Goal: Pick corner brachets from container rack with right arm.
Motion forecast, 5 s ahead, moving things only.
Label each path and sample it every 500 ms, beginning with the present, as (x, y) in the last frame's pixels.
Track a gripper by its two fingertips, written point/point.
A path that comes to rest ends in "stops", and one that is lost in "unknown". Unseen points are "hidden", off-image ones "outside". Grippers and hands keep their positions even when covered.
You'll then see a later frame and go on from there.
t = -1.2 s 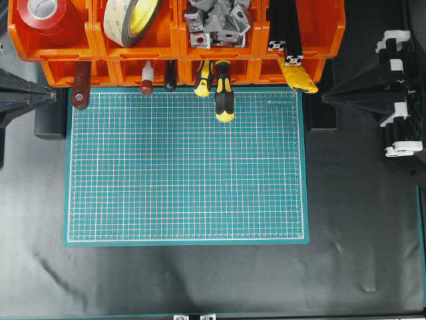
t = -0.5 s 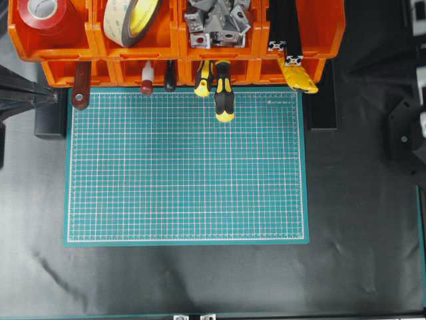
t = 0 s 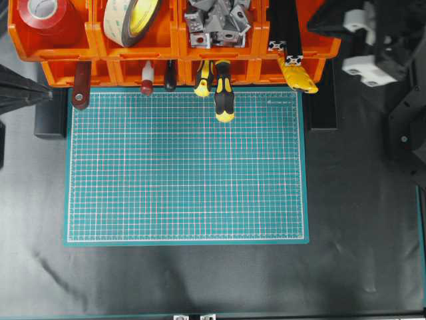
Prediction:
robot's left gripper: (51, 85)/(50, 91) (47, 84)/(46, 90) (41, 82)/(41, 88) (38, 84)/(38, 90) (36, 84)/(35, 90) (35, 85)/(34, 91) (34, 84)/(34, 90) (27, 81)/(26, 87) (20, 79)/(20, 85) (17, 79)/(17, 85) (16, 87)/(16, 93)
robot's right gripper: (308, 25)/(310, 16) (272, 21)/outside (234, 34)/outside (221, 26)/outside (202, 31)/outside (203, 30)/outside (201, 26)/outside (203, 34)/outside (252, 169)/(242, 115) (218, 232)/(204, 190) (194, 208)/(182, 173)

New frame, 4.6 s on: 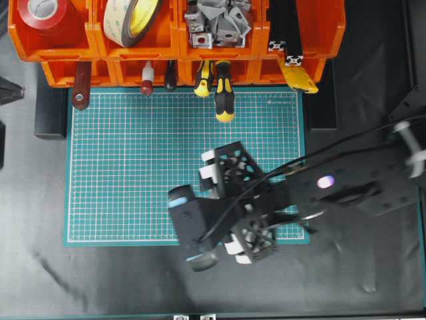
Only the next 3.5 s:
robot's left gripper: (17, 81)/(16, 88) (16, 87)/(16, 93) (16, 86)/(16, 93) (15, 85)/(15, 91) (14, 84)/(13, 91) (16, 90)/(15, 96) (18, 93)/(17, 99) (19, 96)/(19, 102)
robot's right gripper: (210, 229)/(197, 190) (193, 206)/(181, 171) (198, 202)/(187, 168) (195, 200)/(184, 164) (196, 207)/(183, 164) (231, 214)/(224, 165) (270, 203)/(259, 145) (331, 169)/(318, 106)

